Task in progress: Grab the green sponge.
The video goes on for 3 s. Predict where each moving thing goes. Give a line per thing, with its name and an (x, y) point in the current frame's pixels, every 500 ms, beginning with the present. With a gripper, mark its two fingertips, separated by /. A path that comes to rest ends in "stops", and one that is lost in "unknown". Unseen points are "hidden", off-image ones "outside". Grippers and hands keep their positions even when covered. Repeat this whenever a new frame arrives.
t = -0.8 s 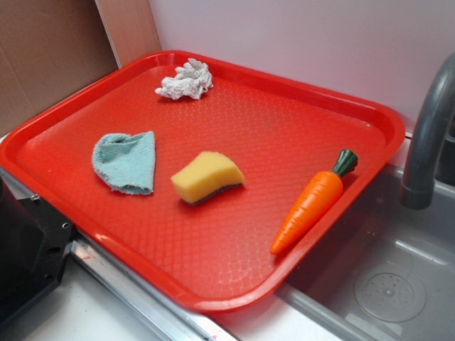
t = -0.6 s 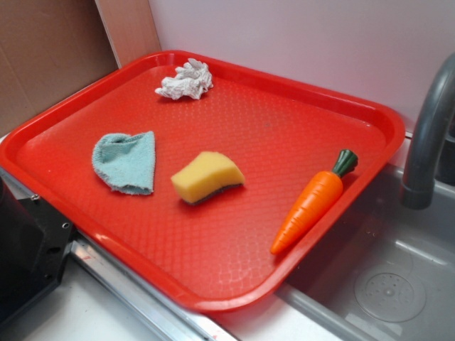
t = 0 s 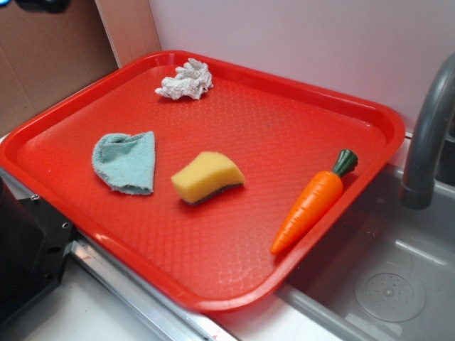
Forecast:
yellow and green sponge: (208, 178) (207, 178) (205, 178) (203, 178) (207, 179) (204, 170) (183, 141)
robot's right gripper: (13, 8)/(57, 12) (110, 60)/(163, 66) (177, 114)/(232, 126) (201, 168)/(251, 189) (199, 184)/(242, 202) (207, 187)/(232, 199) (176, 110)/(196, 118)

